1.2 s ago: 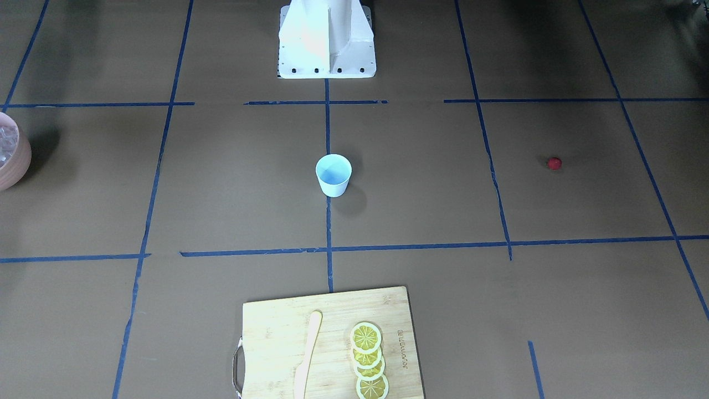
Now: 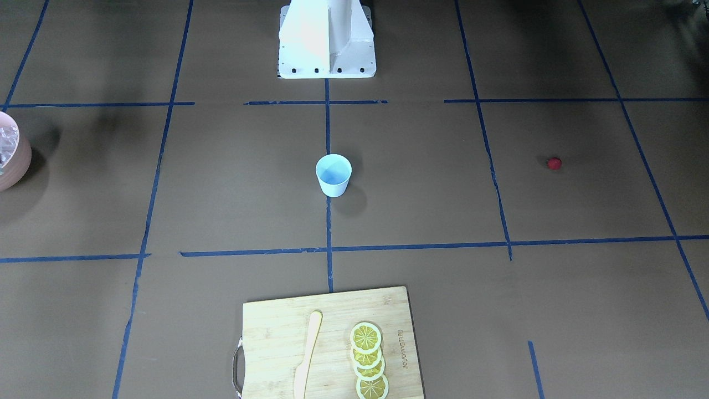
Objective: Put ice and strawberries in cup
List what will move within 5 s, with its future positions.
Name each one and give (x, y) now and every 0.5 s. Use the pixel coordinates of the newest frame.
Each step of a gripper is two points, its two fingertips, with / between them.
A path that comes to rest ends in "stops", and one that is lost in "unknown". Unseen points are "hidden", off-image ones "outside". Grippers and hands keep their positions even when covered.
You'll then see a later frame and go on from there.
clear ice cube: hidden hidden (311, 152) (320, 154) (332, 157) (335, 172) (335, 181) stops
robot's right gripper: (1, 160)/outside (177, 154)/(166, 157) (299, 143)/(290, 144) (333, 148)/(324, 149) (335, 150)/(325, 151) (340, 149)/(319, 151) (352, 144)/(312, 149) (341, 146)/(299, 150) (246, 130)/(198, 136) (117, 109)/(62, 121) (22, 104)/outside

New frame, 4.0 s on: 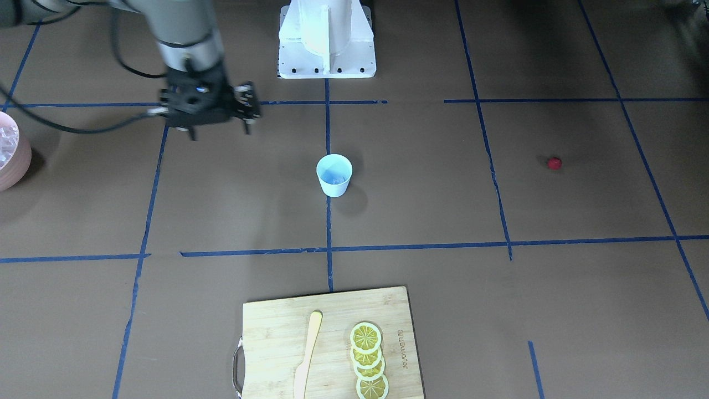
robot's right gripper: (244, 130)/(196, 136) (115, 109)/(60, 121) (21, 104)/outside outside outside outside outside outside outside outside outside

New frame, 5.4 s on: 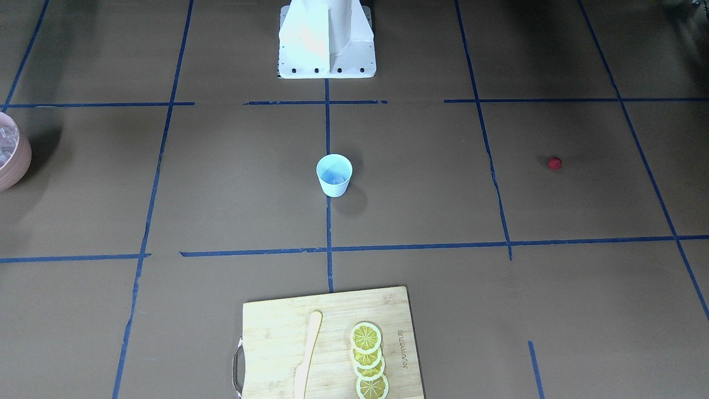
robot's right gripper: outside outside outside outside outside outside outside outside outside (68, 137)/(57, 143) (227, 147)/(216, 150)

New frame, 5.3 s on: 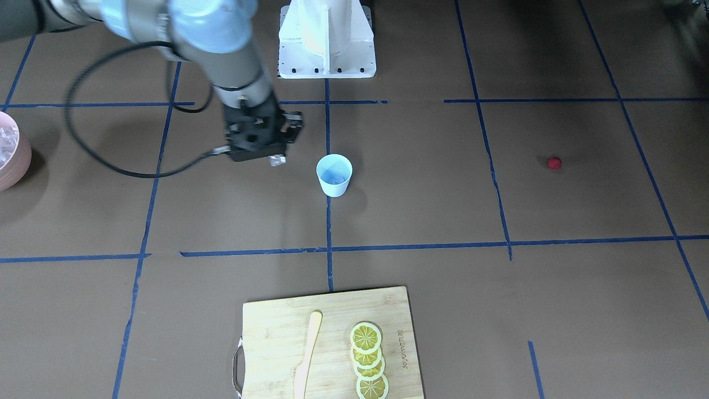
clear ice cube: (277, 160) (328, 165) (338, 164) (336, 165) (335, 168) (335, 176) stops
robot's right gripper: (281, 151)/(270, 153) (333, 156)/(323, 158) (342, 160)/(333, 161) (341, 159)/(331, 161) (339, 159)/(324, 161) (350, 156)/(313, 160) (352, 155)/(311, 160) (302, 148)/(258, 152) (187, 136)/(137, 143) (76, 130)/(20, 141) (14, 127)/outside

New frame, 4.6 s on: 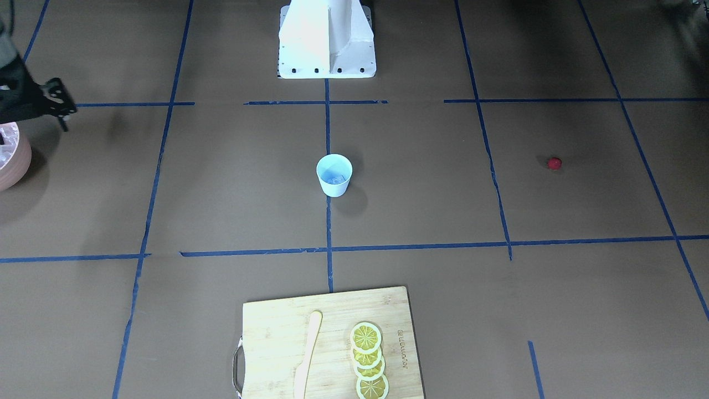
robot's right gripper: (65, 129)/(8, 141) (9, 129)/outside outside outside outside outside outside outside outside outside outside

